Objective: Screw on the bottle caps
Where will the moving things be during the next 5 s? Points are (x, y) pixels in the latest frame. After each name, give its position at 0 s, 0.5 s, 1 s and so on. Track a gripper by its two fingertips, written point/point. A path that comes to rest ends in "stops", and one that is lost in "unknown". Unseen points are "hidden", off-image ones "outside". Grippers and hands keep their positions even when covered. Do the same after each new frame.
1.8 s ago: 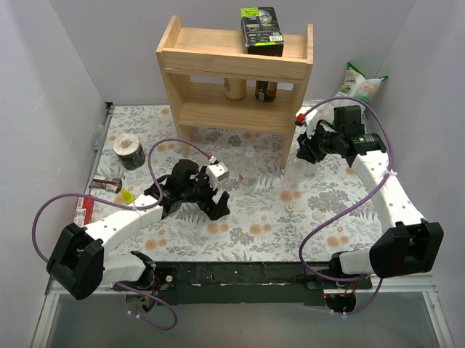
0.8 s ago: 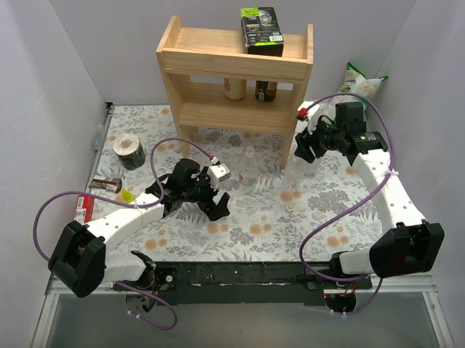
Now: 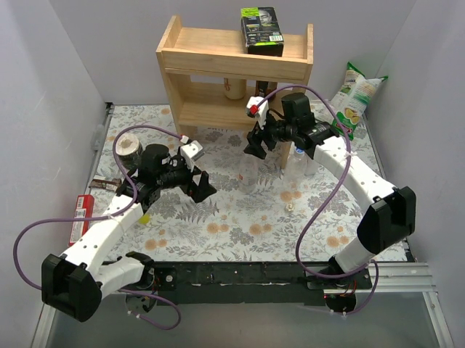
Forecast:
robot's left gripper: (202, 173)/(217, 190) (206, 176)/(220, 193) (223, 175)/(234, 195) (235, 176)/(243, 194) (241, 179)/(246, 197) (243, 183)/(246, 195) (241, 184)/(244, 196) (239, 188)/(243, 199) stops
robot's right gripper: (244, 150)/(252, 132) (244, 159)/(249, 146) (241, 158)/(243, 150) (240, 159)/(242, 150) (239, 161)/(241, 153) (240, 163)/(245, 147) (300, 192)/(306, 176) (315, 225)/(319, 209) (315, 217)/(320, 202) (315, 218)/(319, 205) (315, 220)/(319, 210)

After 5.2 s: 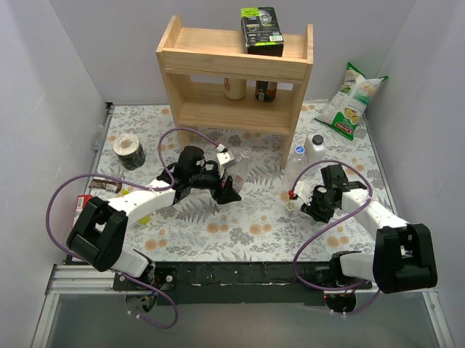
clear bottle with red label: (240, 171) (240, 187) (239, 202) (236, 202) (235, 203) (235, 203) (235, 204) (235, 203) (233, 202) stops
robot's left gripper: (237, 188)/(242, 198) (237, 194)/(240, 206) (232, 209)/(236, 222) (232, 209)/(236, 222) (231, 212)/(235, 226) (232, 211)/(235, 225) (232, 211)/(235, 225) (232, 211)/(236, 225) (228, 207)/(234, 220) (221, 206)/(228, 218) (221, 210)/(228, 222)
robot's right gripper: (316, 219)/(318, 211) (313, 195)/(314, 186) (260, 184)/(257, 174) (250, 198)/(246, 188) (249, 192)/(246, 182) (249, 197)/(244, 187) (248, 200)/(244, 191) (247, 200)/(243, 191) (242, 195)/(240, 186) stops

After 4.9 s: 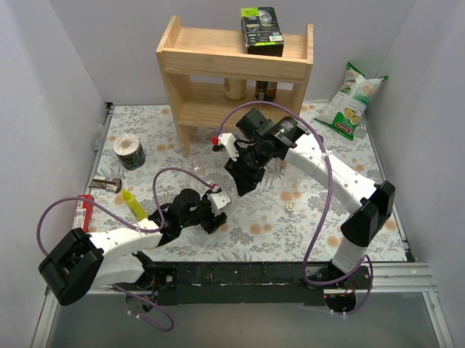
clear bottle with red label: (231, 201) (232, 204) (233, 206) (234, 211) (235, 215) (235, 214) (235, 213) (233, 206) (230, 199) stops
white bottle cap: hidden hidden (242, 196) (245, 205) (246, 210) hidden hidden hidden hidden hidden (241, 188)
robot's left gripper: (220, 208)/(227, 220) (224, 214)/(230, 226) (229, 218)/(233, 231) (230, 222)/(231, 236) (230, 223)/(230, 238) (232, 222)/(232, 236) (232, 221)/(233, 235) (227, 215)/(231, 228) (214, 205)/(221, 218) (209, 202)/(216, 214) (216, 202)/(222, 215)
robot's right gripper: (239, 194)/(242, 187) (238, 193)/(242, 185) (237, 189)/(239, 164) (256, 203)/(246, 182) (258, 213)/(245, 198) (253, 213)/(242, 202) (251, 211)/(244, 203) (251, 200)/(245, 192) (242, 192)/(240, 184) (236, 187)/(239, 182) (252, 175)/(252, 156)

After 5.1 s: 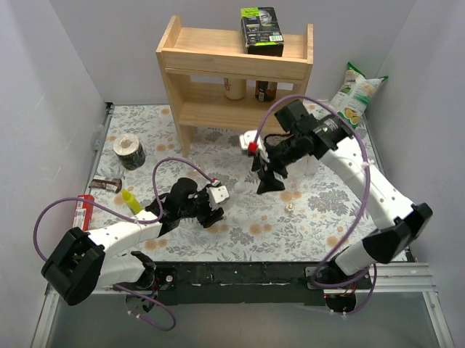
clear bottle with red label: (230, 199) (232, 207) (232, 207) (229, 200) (227, 194) (227, 191) (227, 190) (228, 186) (230, 177) (243, 165) (263, 164)
white bottle cap: (241, 188) (245, 197) hidden hidden hidden hidden (234, 170) (232, 167) hidden hidden hidden
robot's left gripper: (218, 204)/(223, 217) (223, 214)/(225, 227) (224, 215)/(226, 228) (220, 208)/(224, 221) (205, 194)/(213, 206) (215, 192)/(223, 204) (226, 201)/(232, 212) (227, 198)/(234, 209) (225, 188)/(235, 196) (217, 191)/(234, 207) (215, 192)/(232, 208)
robot's right gripper: (257, 191)/(252, 170) (250, 201)/(239, 184) (247, 205)/(239, 195) (240, 194)/(236, 187) (236, 184)/(235, 180) (241, 156)/(243, 142) (232, 174)/(230, 160) (229, 170)/(228, 164) (225, 161)/(227, 154) (241, 146)/(243, 138) (257, 149)/(261, 142)

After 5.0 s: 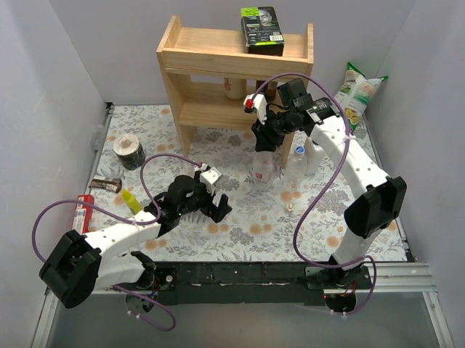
clear bottle with red label: (263, 164) (269, 167) (270, 169) stops
robot's left gripper: (215, 192)/(232, 208) (216, 192)/(232, 209) (217, 193)/(234, 210) (219, 193)/(234, 210) (219, 193)/(235, 210) (186, 128)/(210, 140) (141, 115)/(168, 118) (130, 121)/(156, 122) (135, 126)/(160, 128) (137, 126)/(161, 129) (142, 129)/(165, 132)
robot's right gripper: (256, 149)/(259, 141) (263, 153)/(266, 146) (264, 154)/(268, 146) (264, 156)/(270, 145) (265, 158)/(271, 146) (244, 126)/(253, 110) (197, 156)/(203, 139) (185, 161)/(191, 142) (183, 163)/(188, 147) (186, 164)/(190, 151) (187, 160)/(189, 154)

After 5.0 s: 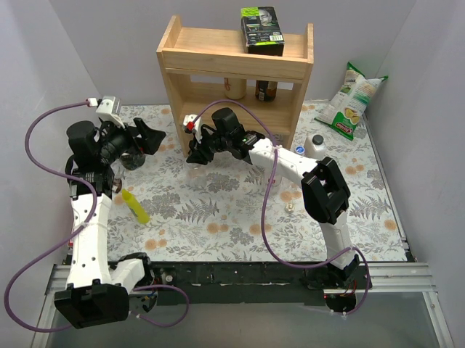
plain clear bottle: (196, 176) (197, 176) (213, 168) (210, 168) (208, 168) (207, 167) (207, 170) (208, 174) (209, 177) (209, 179) (210, 192)
robot's left gripper: (141, 129)/(165, 132) (145, 132)/(167, 135) (174, 160)/(190, 176) (206, 167)/(216, 187) (212, 172)/(217, 188) (213, 174)/(217, 189) (212, 177)/(216, 193) (211, 186)/(215, 201) (211, 188)/(215, 202) (211, 188)/(215, 202) (213, 194)/(217, 209)
robot's right gripper: (187, 160)/(189, 154) (188, 162)/(190, 155) (205, 151)/(206, 144) (202, 153)/(201, 146) (201, 152)/(200, 146) (204, 156)/(203, 139) (256, 158)/(256, 142) (289, 221)/(284, 205) (290, 213)/(286, 198) (290, 213)/(287, 202) (289, 212)/(286, 204)

